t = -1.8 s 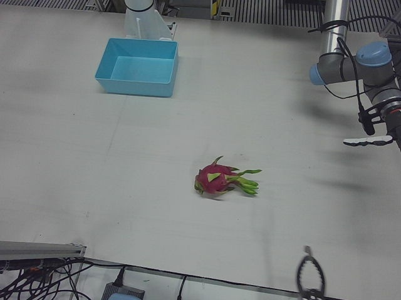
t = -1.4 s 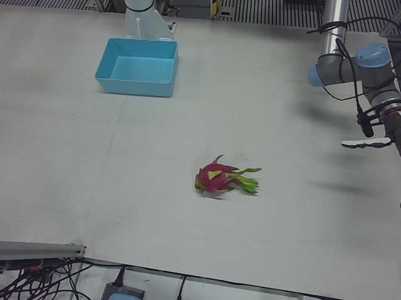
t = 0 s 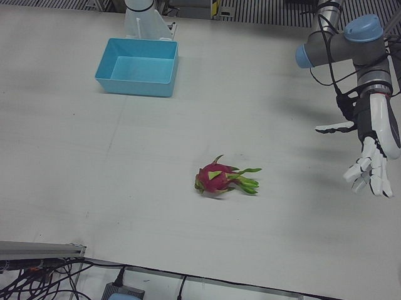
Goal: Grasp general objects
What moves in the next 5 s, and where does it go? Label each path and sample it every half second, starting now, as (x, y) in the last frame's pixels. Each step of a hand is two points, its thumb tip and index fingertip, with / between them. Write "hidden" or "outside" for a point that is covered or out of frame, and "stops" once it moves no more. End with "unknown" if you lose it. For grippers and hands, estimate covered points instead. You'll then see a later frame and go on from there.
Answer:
five-fingered robot hand: (315, 129)/(345, 179) (292, 134)/(299, 181) (269, 139)/(254, 182) (253, 140)/(229, 183) (240, 141)/(213, 183) (226, 141)/(198, 184) (222, 143)/(199, 188) (219, 145)/(202, 193) (215, 147)/(205, 198) (212, 147)/(208, 200) (212, 147)/(210, 199)

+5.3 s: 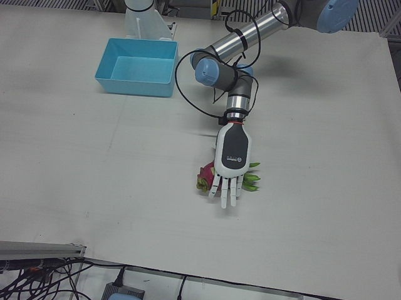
pink dragon fruit: (224, 176) (226, 172) (228, 168) (229, 165) (230, 163) (206, 143) (169, 117) (122, 87) (102, 68) (96, 55) (93, 50)
five-fingered robot hand: (214, 148)/(210, 197) (214, 146)/(213, 192) (214, 145)/(216, 188) (213, 143)/(218, 186) (212, 140)/(220, 185) (183, 118)/(198, 164) (150, 89)/(157, 135) (117, 55)/(97, 101) (106, 38)/(71, 77) (108, 30)/(64, 59) (108, 29)/(60, 50)

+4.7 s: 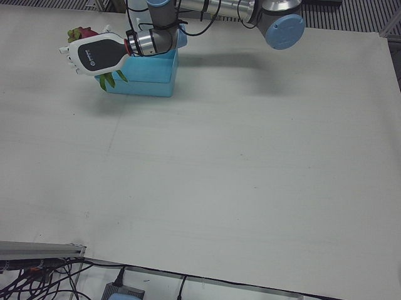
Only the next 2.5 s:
pink dragon fruit: (93, 49) (93, 51) (93, 52) (108, 55) (123, 57) (135, 59)
five-fingered robot hand: (108, 26)/(61, 51) (108, 30)/(60, 50) (108, 35)/(60, 49) (108, 30)/(63, 50) (107, 25)/(67, 52) (107, 21)/(70, 54)

